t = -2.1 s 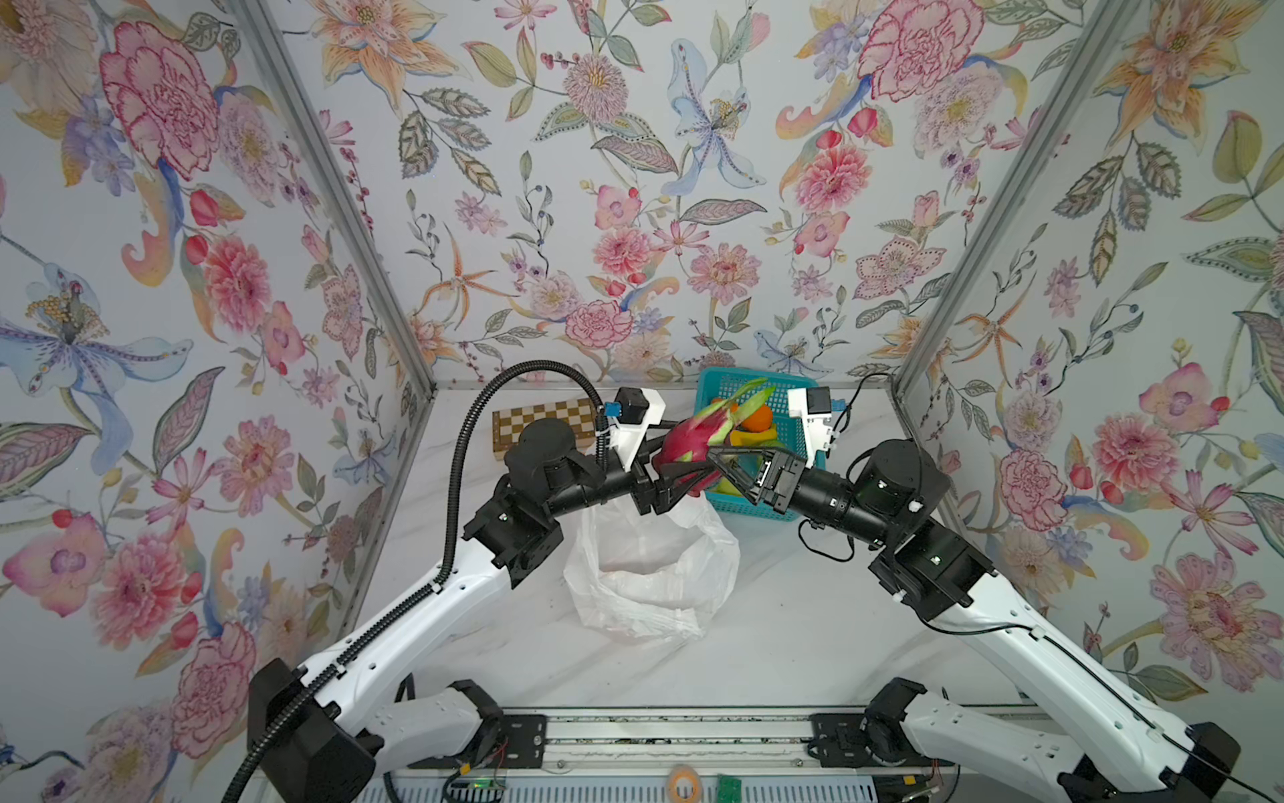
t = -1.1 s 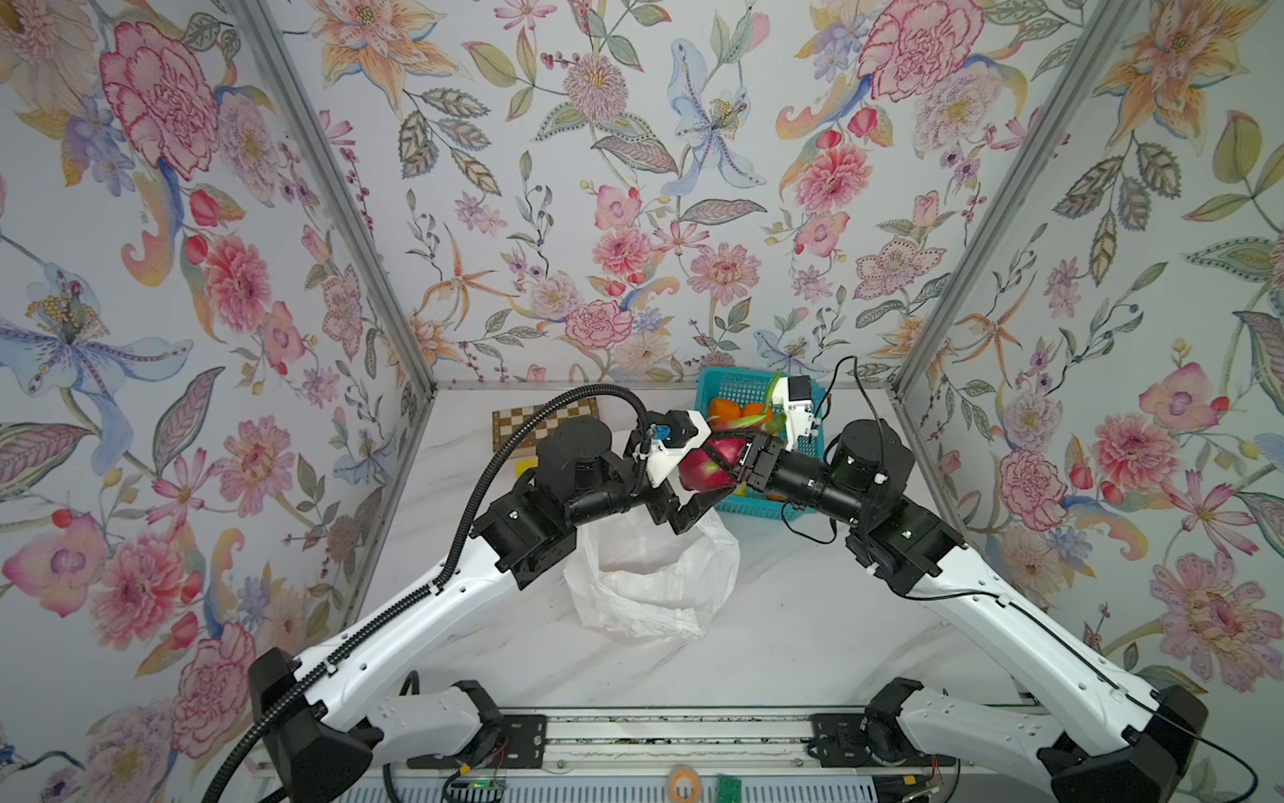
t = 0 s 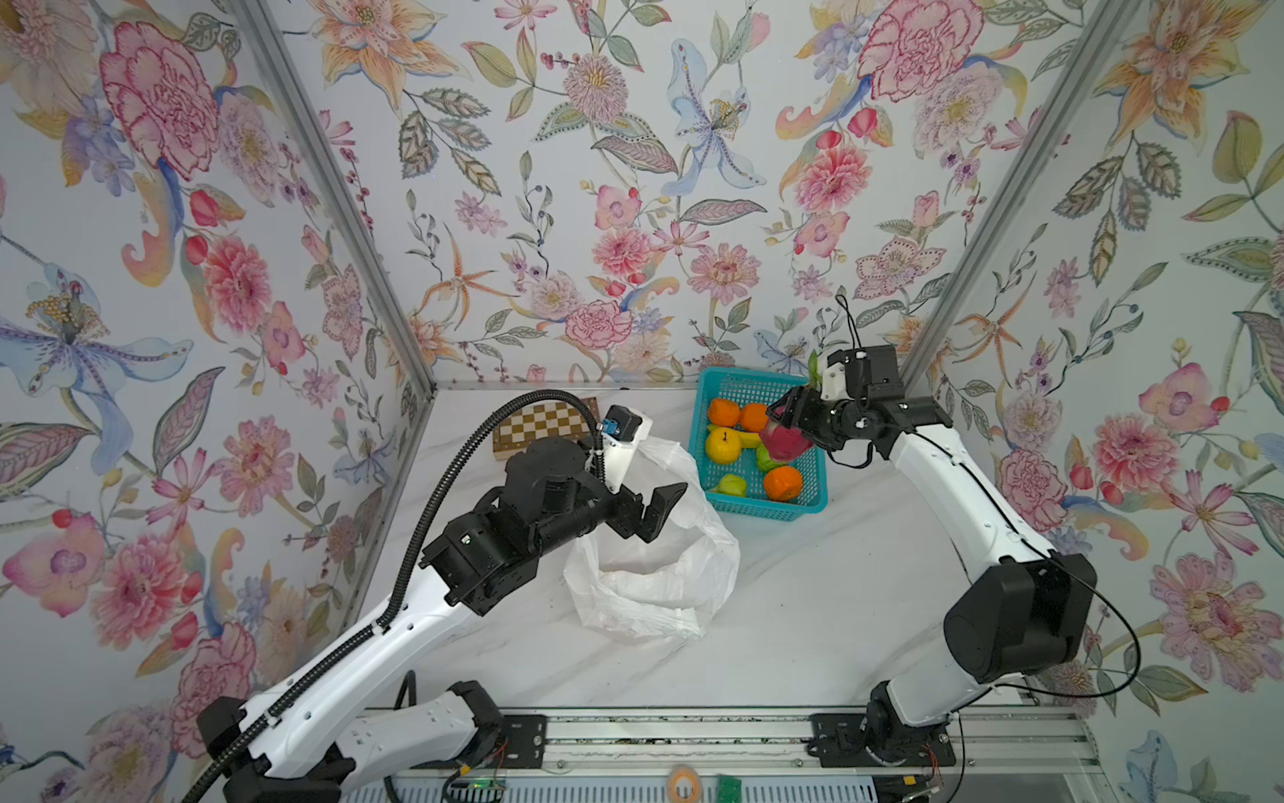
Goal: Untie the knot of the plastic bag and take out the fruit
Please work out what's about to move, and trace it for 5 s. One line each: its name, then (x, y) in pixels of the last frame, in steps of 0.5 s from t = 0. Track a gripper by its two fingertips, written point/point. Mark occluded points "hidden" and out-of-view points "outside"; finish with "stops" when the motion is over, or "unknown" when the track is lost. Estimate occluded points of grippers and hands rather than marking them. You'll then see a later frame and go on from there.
pink dragon fruit: (789, 432) (768, 460) (756, 470) stops
white plastic bag: (650, 544) (650, 544) (650, 544) (650, 542) (650, 540) (643, 557) (635, 577) stops
robot's left gripper: (635, 450)/(685, 487) (622, 462)/(673, 497) (618, 464)/(669, 498) (618, 467)/(669, 501) (621, 494)/(661, 515) (613, 547)/(645, 552) (603, 617)/(631, 616) (599, 618)/(637, 615) (610, 584)/(640, 581) (602, 591)/(646, 588) (607, 596)/(641, 596)
robot's right gripper: (770, 411)/(796, 424) (747, 445)/(776, 452) (734, 458)/(763, 463) (731, 449)/(772, 455) (737, 402)/(779, 414) (719, 505)/(748, 512) (660, 590)/(694, 589) (655, 611)/(688, 612) stops

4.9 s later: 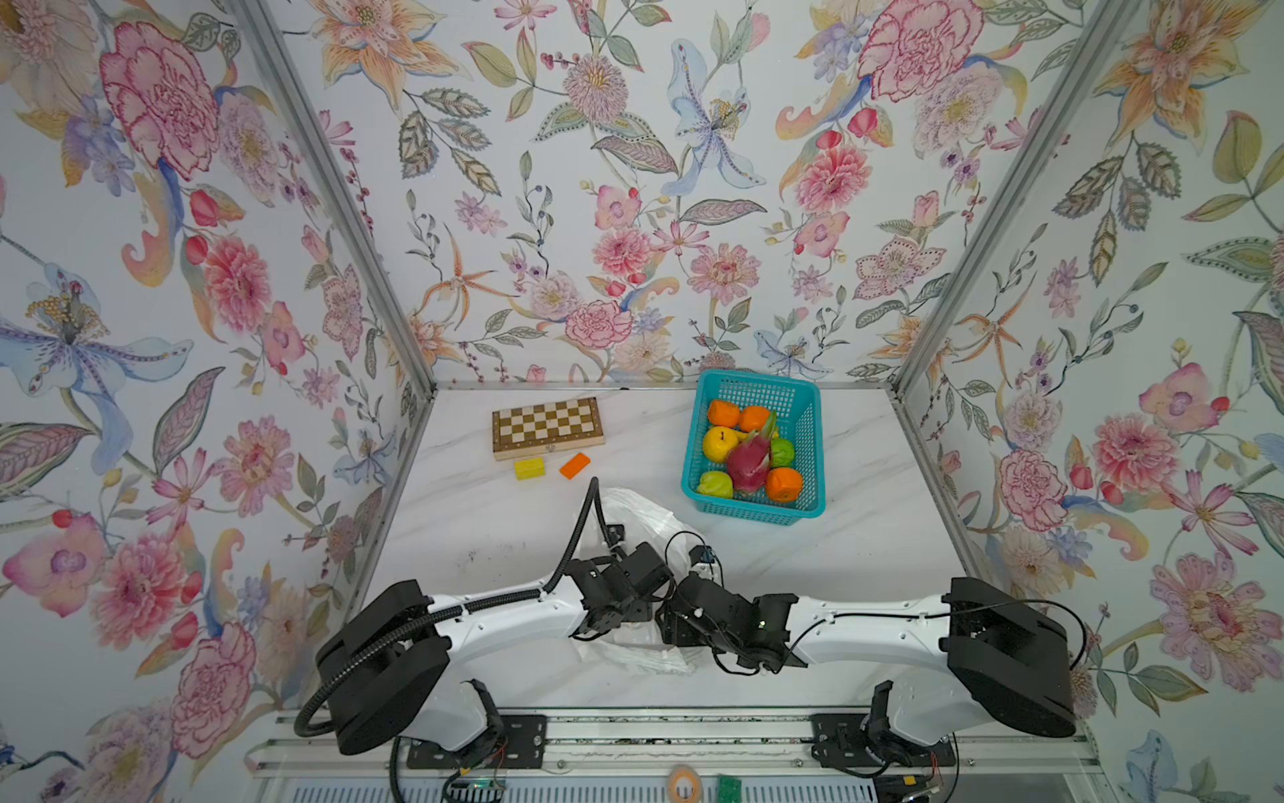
orange fruit: hidden hidden (648, 578) (644, 542) (680, 523) (722, 516) (738, 500) (756, 462) (775, 423) (785, 405) (780, 420)
robot's left gripper: (605, 597)/(642, 597) (626, 582)/(656, 581) (636, 570)/(664, 571) (637, 535)/(663, 545) (679, 510)/(699, 540) (727, 497)/(743, 533) (726, 492)/(746, 537) (688, 470)/(729, 530) (665, 477)/(714, 522) stops
robot's right gripper: (653, 614)/(684, 614) (655, 611)/(686, 612) (659, 604)/(699, 606) (682, 569)/(719, 572) (725, 521)/(745, 525) (715, 524)/(724, 525) (717, 511)/(722, 514) (744, 424)/(758, 433) (777, 394)/(798, 405) (778, 393)/(802, 400) (773, 417)/(796, 423)

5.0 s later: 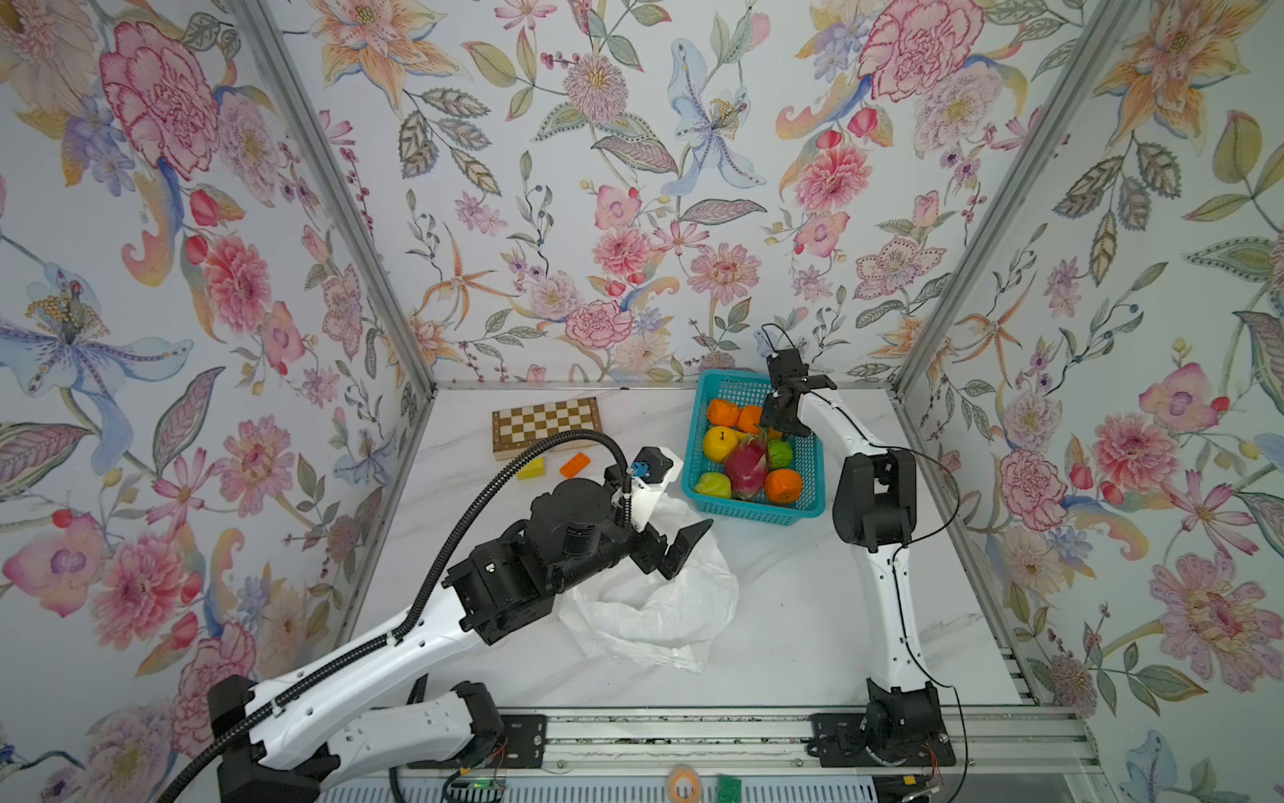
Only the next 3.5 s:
robot's left gripper: (663, 477)/(711, 523) (647, 468)/(699, 513) (529, 457)/(593, 472) (454, 489)/(513, 481) (454, 519)/(509, 511) (462, 505)/(512, 500) (467, 493)/(517, 490) (467, 491)/(517, 488)
robot's right gripper: (773, 417)/(796, 423) (774, 383)/(811, 396) (827, 418)/(872, 439) (870, 496)/(916, 521) (845, 498)/(892, 510) (845, 490)/(893, 501) stops

